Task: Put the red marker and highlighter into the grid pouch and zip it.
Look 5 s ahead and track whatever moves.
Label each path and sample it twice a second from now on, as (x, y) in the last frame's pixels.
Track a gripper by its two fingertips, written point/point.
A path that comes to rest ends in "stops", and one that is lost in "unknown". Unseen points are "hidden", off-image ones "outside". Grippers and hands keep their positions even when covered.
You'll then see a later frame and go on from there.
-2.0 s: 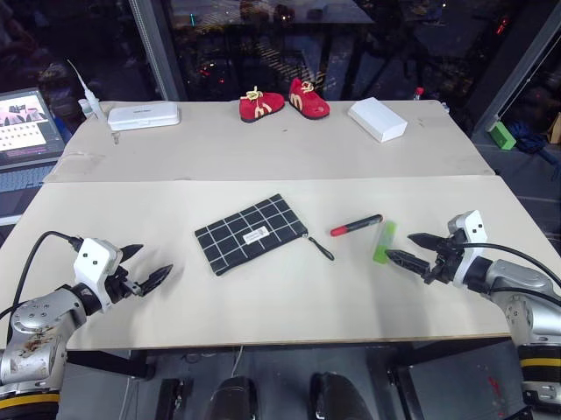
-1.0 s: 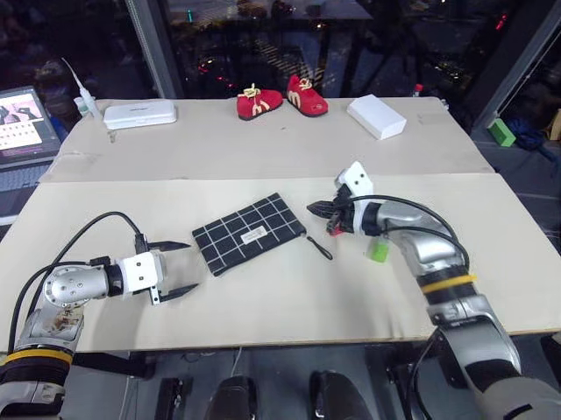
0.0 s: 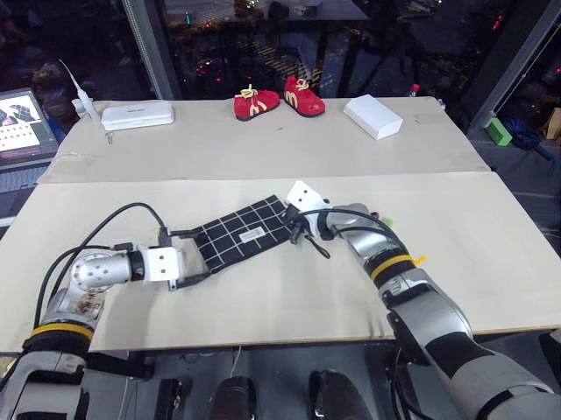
black grid zipper pouch: (250, 234) (250, 234) (249, 232) (251, 229) (254, 219) (255, 209) (255, 209) (254, 209) (259, 213) (254, 198) (238, 192)
left gripper: (201, 232)/(212, 273) (218, 231)/(231, 269) (228, 224)/(241, 259) (242, 250)/(243, 255) (248, 239)/(249, 242) (250, 220)/(252, 224) (250, 221)/(252, 225) (251, 222)/(252, 226) (251, 224)/(252, 228) (253, 225)/(255, 228) (256, 228)/(258, 232)
right gripper: (282, 219)/(281, 223) (283, 218)/(282, 222) (284, 218)/(283, 222) (288, 216)/(287, 220) (290, 172)/(286, 175) (316, 210)/(302, 219) (307, 209)/(299, 215) (299, 208)/(295, 211) (280, 231)/(277, 234) (259, 225)/(257, 228) (257, 234)/(255, 237)

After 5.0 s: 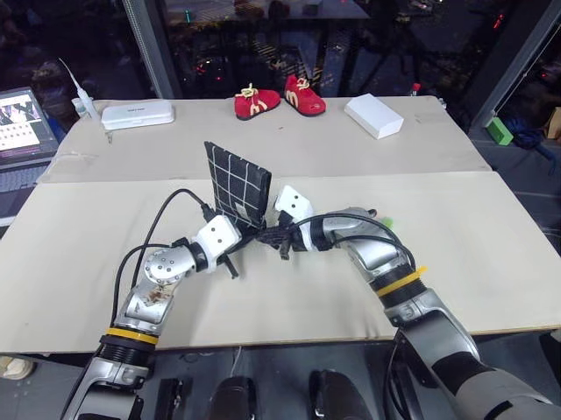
black grid zipper pouch: (238, 192) (264, 212) (267, 215) (267, 215) (262, 215) (241, 220) stops
green highlighter: (384, 241) hidden (384, 241) (384, 241) (384, 241) (384, 241) (383, 242) (382, 242) (387, 239) (397, 234) (387, 187)
left gripper: (256, 228)/(258, 232) (260, 228)/(262, 232) (260, 230)/(262, 234) (261, 230)/(262, 233) (256, 228)/(258, 232) (231, 233)/(233, 236) (235, 236)/(237, 240) stops
right gripper: (257, 234)/(255, 237) (272, 225)/(270, 228) (272, 238)/(270, 241) (261, 240)/(258, 245) (290, 223)/(278, 237) (380, 207)/(362, 220) (395, 219)/(373, 224) (391, 232)/(370, 235) (392, 233)/(376, 235) (397, 231)/(387, 233) (384, 192)/(378, 195)

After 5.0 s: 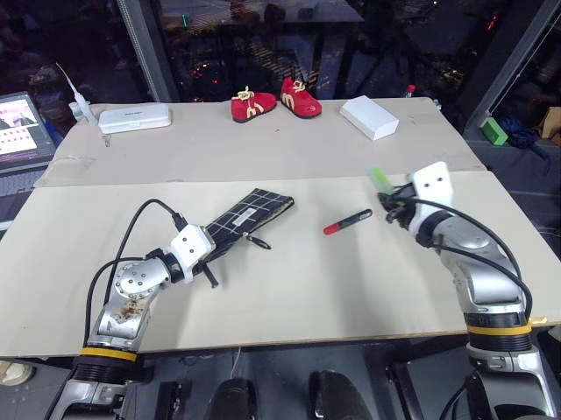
black grid zipper pouch: (245, 220) (252, 223) (256, 224) (257, 224) (258, 223) (258, 223) (258, 223) (260, 226) (259, 230) (262, 225) (264, 228)
green highlighter: (387, 187) (320, 191) (314, 204) (317, 211) (319, 217) (317, 218) (309, 219) (285, 228) (277, 234) hidden hidden
left gripper: (237, 234)/(238, 238) (239, 235)/(241, 239) (243, 235)/(244, 240) (244, 234)/(245, 239) (245, 234)/(245, 238) (245, 234)/(245, 238) (245, 234)/(246, 239) (246, 236)/(247, 241) (247, 241)/(248, 245) stops
right gripper: (384, 192)/(378, 195) (326, 185)/(321, 198) (320, 197)/(317, 210) (322, 203)/(318, 217) (323, 209)/(320, 223) (322, 210)/(319, 224) (314, 211)/(311, 225) (288, 218)/(287, 232) (273, 223)/(273, 242) (298, 192)/(296, 220) (369, 173)/(353, 191)

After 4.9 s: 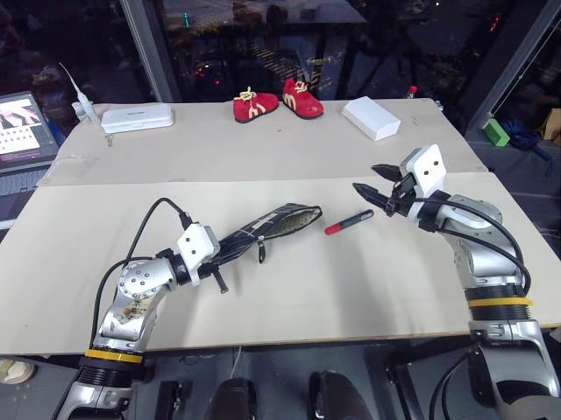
red-capped marker: (353, 224) (353, 224) (353, 224) (353, 224) (352, 224) (348, 225) (346, 221) (346, 214) (321, 212) (316, 211) (292, 218)
right gripper: (371, 167)/(352, 184) (362, 194)/(355, 219) (340, 205)/(340, 226) (349, 209)/(350, 231) (352, 213)/(351, 231) (343, 221)/(342, 229) (339, 218)/(338, 225) (337, 212)/(337, 218) (312, 208)/(313, 216) (306, 209)/(308, 217) (280, 216)/(283, 224)

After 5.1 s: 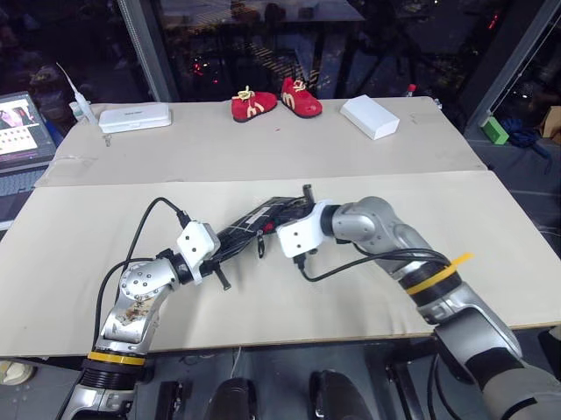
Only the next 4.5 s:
black grid zipper pouch: (262, 223) (264, 228) (264, 224) (264, 225) (264, 225) (265, 225) (268, 224) (277, 223) (274, 222) (286, 238)
red-capped marker: (286, 220) hidden (274, 215) hidden hidden hidden hidden hidden hidden hidden
left gripper: (251, 235)/(252, 240) (251, 236)/(252, 241) (252, 234)/(252, 238) (252, 234)/(252, 239) (252, 234)/(253, 239) (252, 234)/(253, 239) (254, 234)/(255, 239) (259, 234)/(259, 238) (258, 234)/(259, 238) (266, 245)/(266, 249)
right gripper: (273, 218)/(276, 226) (259, 226)/(262, 234) (281, 195)/(282, 221) (293, 240)/(286, 258) (275, 242)/(264, 256) (261, 245)/(252, 255) (286, 236)/(284, 238) (347, 203)/(346, 207) (339, 213)/(322, 233) (384, 241)/(370, 262)

